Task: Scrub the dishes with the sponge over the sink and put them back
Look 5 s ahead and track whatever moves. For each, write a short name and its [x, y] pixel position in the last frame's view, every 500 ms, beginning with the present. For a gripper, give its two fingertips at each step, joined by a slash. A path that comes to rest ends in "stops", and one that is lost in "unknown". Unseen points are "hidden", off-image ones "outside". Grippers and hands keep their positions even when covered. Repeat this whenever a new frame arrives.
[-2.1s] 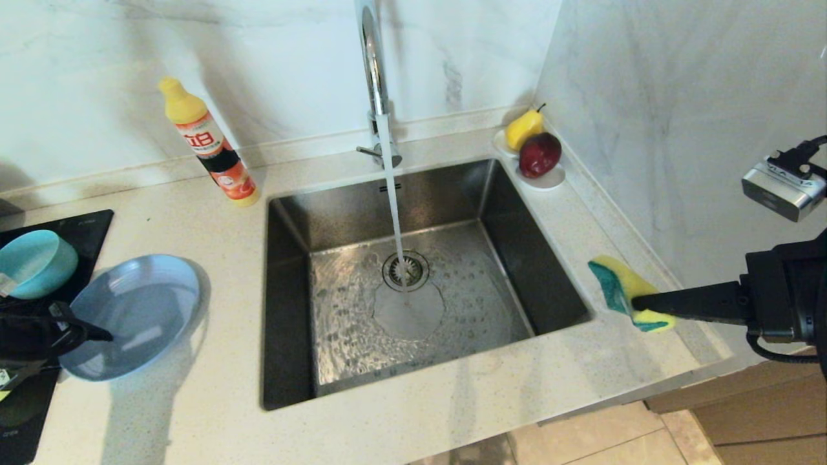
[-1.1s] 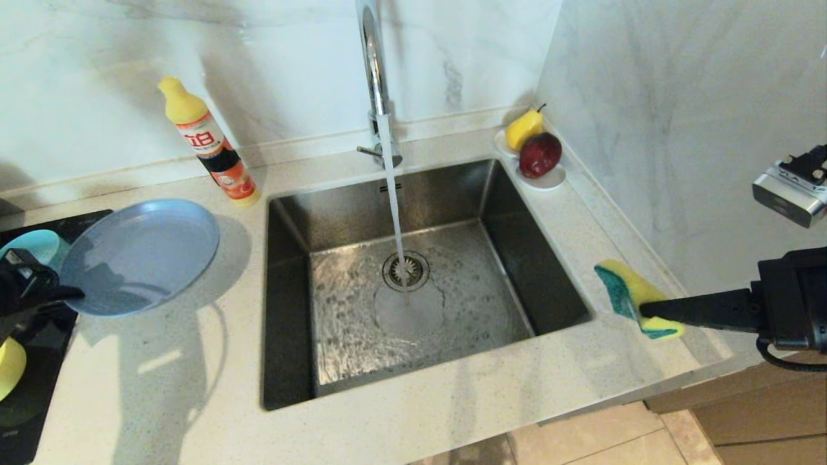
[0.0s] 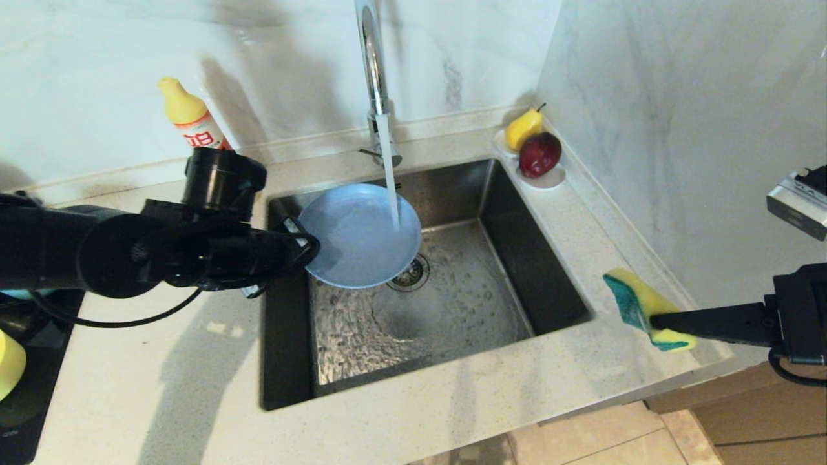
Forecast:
blue plate: [358, 235] [393, 231] [421, 252] [390, 275] [332, 209] [290, 141] [288, 140] [313, 173] [354, 226] [389, 266] [401, 250]
yellow and green sponge: [646, 310] [645, 317] [645, 309] [644, 327] [647, 336] [652, 340] [650, 340] [636, 326] [616, 302] [583, 279] [500, 273]
robot's left gripper: [302, 259]/[302, 258] [340, 247]/[340, 247] [367, 266]/[368, 265] [336, 287]/[337, 287] [268, 227]/[269, 226] [216, 156]/[217, 156] [202, 149]/[203, 149] [214, 167]/[215, 167] [280, 257]/[281, 257] [309, 251]/[310, 252] [322, 235]/[323, 235]
robot's right gripper: [651, 317]/[652, 318] [650, 325]/[650, 325] [647, 316]/[648, 317] [646, 335]/[647, 336] [652, 347]/[653, 347] [656, 347]/[657, 348] [655, 345]/[656, 345] [651, 340]/[652, 341] [652, 296]/[652, 297] [599, 284]/[599, 284] [499, 272]/[500, 272]

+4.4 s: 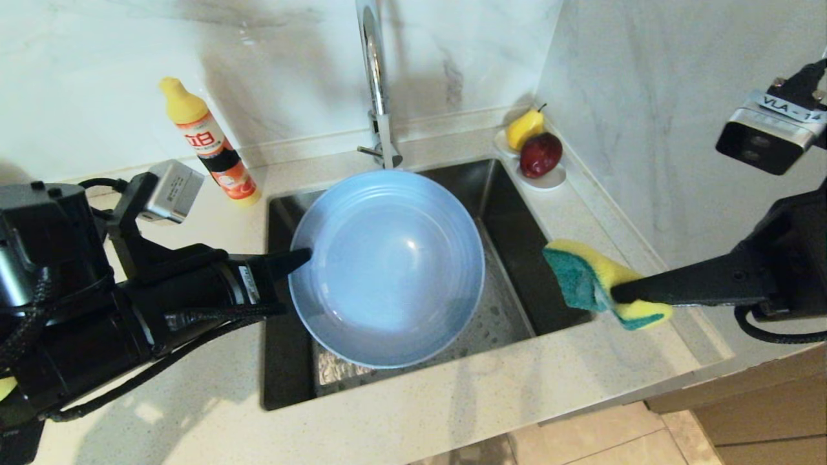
blue plate: [386, 269] [399, 254] [410, 237] [419, 245] [423, 256] [433, 269] [435, 282] [426, 253] [433, 244] [438, 235] [435, 231]
yellow and green sponge: [600, 283] [517, 270] [436, 285] [403, 296] [405, 280] [421, 266] [440, 237] [455, 237] [436, 246] [425, 251] [444, 242]
robot's left gripper: [303, 253]/[303, 253] [319, 238]/[320, 239] [328, 224]/[329, 225] [338, 227]/[338, 227] [338, 237]/[339, 237] [350, 250]/[351, 250] [350, 257]/[351, 258] [338, 227]/[338, 227] [342, 193]/[343, 193] [358, 225]/[359, 225] [358, 232]/[359, 232]
robot's right gripper: [614, 288]/[614, 288] [521, 270]/[522, 270] [431, 291]/[432, 291] [395, 307]/[396, 307] [399, 282]/[400, 282] [423, 252]/[424, 253] [443, 219]/[444, 220] [463, 227]/[464, 227] [440, 263]/[442, 263] [418, 239]/[420, 239] [438, 225]/[439, 225]

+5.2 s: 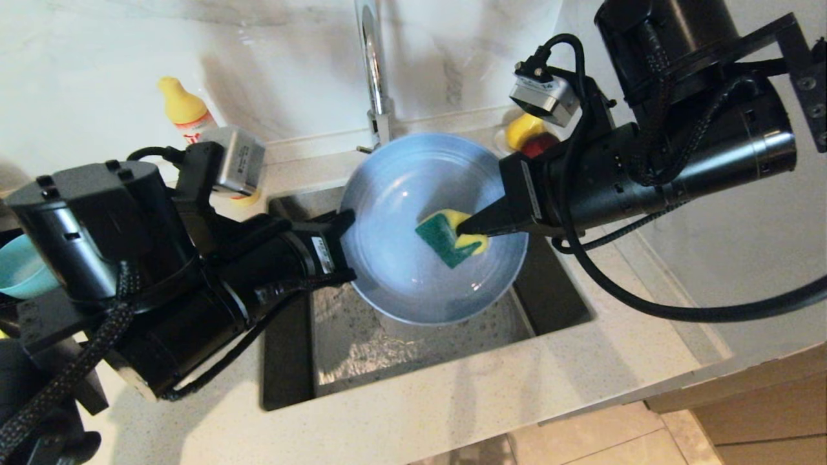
blue plate: [434, 229] [423, 209] [406, 244] [396, 229] [404, 225] [416, 229] [414, 250] [394, 258] [382, 226] [342, 198] [293, 144]
yellow and green sponge: [451, 238] [489, 229] [554, 136] [592, 147] [623, 139] [649, 131] [656, 144] [661, 147] [664, 159] [659, 173] [648, 185]
robot's left gripper: [346, 215]/[347, 215] [336, 199]/[337, 199] [333, 242]/[333, 242] [331, 239]/[331, 239] [348, 234]/[349, 234] [359, 238]/[360, 238] [361, 260]/[362, 260] [336, 263]/[337, 262] [327, 220]/[327, 220] [287, 201]/[288, 201] [222, 148]/[223, 148]
robot's right gripper: [453, 230]/[455, 230] [485, 232]/[486, 232] [560, 131]/[561, 132] [607, 156]/[607, 157] [641, 94]/[641, 95] [658, 128]/[658, 129] [667, 141]/[667, 142] [667, 147]/[667, 148] [672, 160]/[672, 161] [667, 175]/[667, 176] [652, 189]/[652, 189]

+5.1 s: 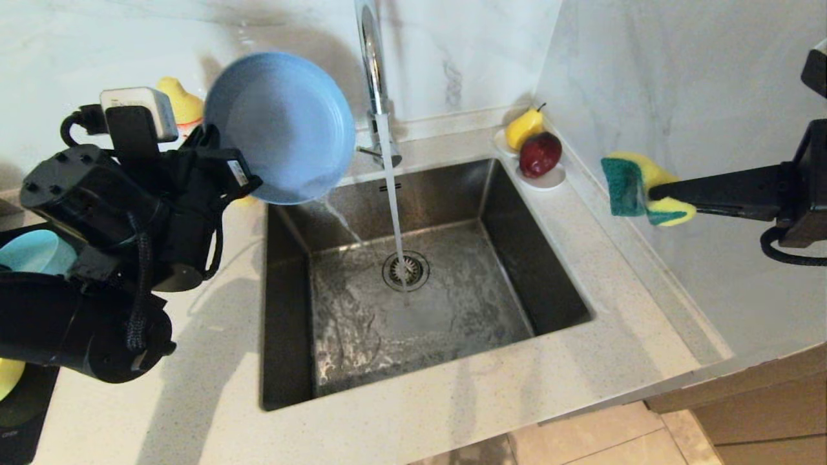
blue plate: [279, 128] [283, 139] [278, 164] [255, 186] [206, 192] [164, 211] [167, 239] [164, 256] [160, 273] stops
yellow and green sponge: [645, 189] [644, 192] [648, 192] [652, 194] [650, 202] [644, 207] [643, 209] [645, 211] [647, 213] [646, 216] [642, 223]
yellow dish soap bottle: [211, 145] [211, 145] [211, 145] [210, 143] [205, 138] [193, 146] [191, 195] stops
robot's left gripper: [208, 131]/[209, 131] [214, 135]/[215, 135] [199, 155]/[200, 155] [202, 184]/[203, 184] [124, 196]/[125, 196] [86, 235]/[87, 234] [99, 264]/[99, 263] [106, 299]/[106, 299] [89, 315]/[101, 305] [56, 281]/[99, 248] [153, 181]/[156, 179]
robot's right gripper: [650, 190]/[651, 191] [647, 194]/[648, 195] [651, 191]/[652, 192] [659, 196]/[659, 197] [656, 203]/[657, 204] [649, 208]/[649, 209] [646, 212]/[647, 213] [648, 216]/[649, 217] [652, 215]/[653, 216] [650, 220]/[650, 221] [644, 225]/[645, 226]

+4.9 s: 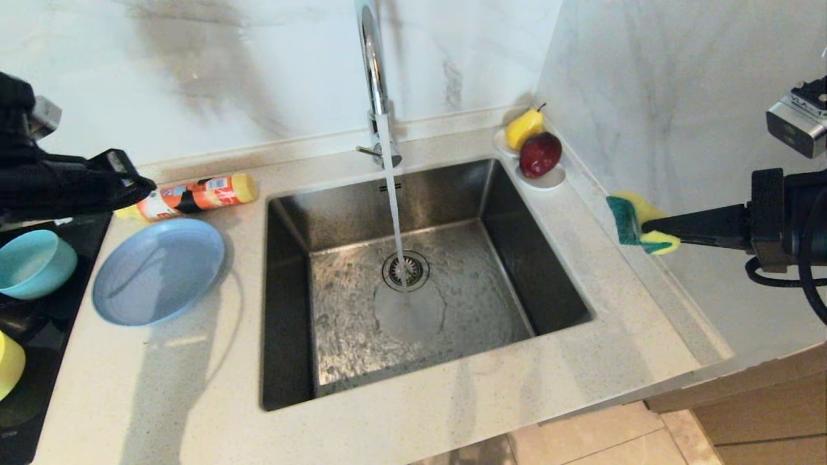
yellow and green sponge: [641, 222] [647, 227] [655, 230] [662, 243] [665, 257] [670, 287] [654, 310] [641, 316] [632, 310] [619, 301] [607, 294]
robot's left gripper: [132, 192]/[146, 186] [241, 170]/[242, 169] [42, 168]/[43, 168] outside outside outside stops
robot's right gripper: [644, 225]/[644, 226] [650, 233]/[651, 234] [657, 230]/[658, 231] [664, 242]/[665, 243] [664, 259]/[665, 259] [670, 296]/[671, 295] [654, 323]/[655, 322] [640, 325]/[641, 324] [632, 317]/[633, 316] [619, 315]/[619, 314] [605, 308]/[606, 307]

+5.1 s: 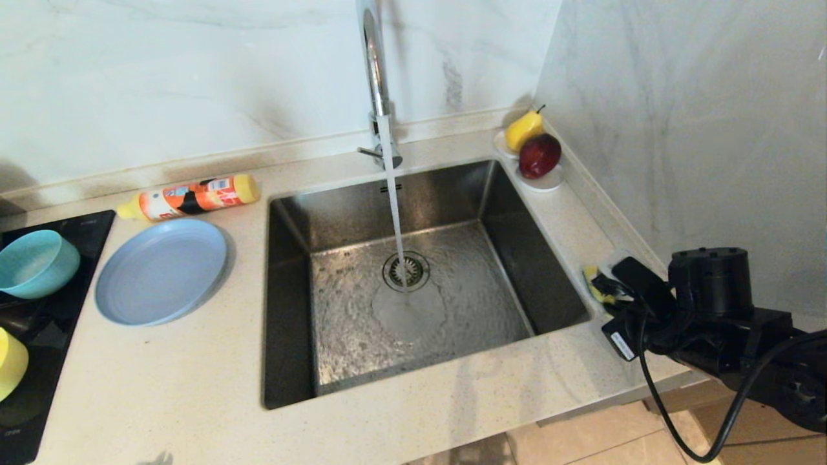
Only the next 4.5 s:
robot's right gripper: [604, 308]/[605, 307] [594, 318]/[618, 300] [600, 321]/[640, 289] [608, 315]/[658, 279] [610, 304]/[651, 276] [647, 279]/[649, 279] [717, 323]/[718, 322] [818, 420]/[819, 419] outside outside

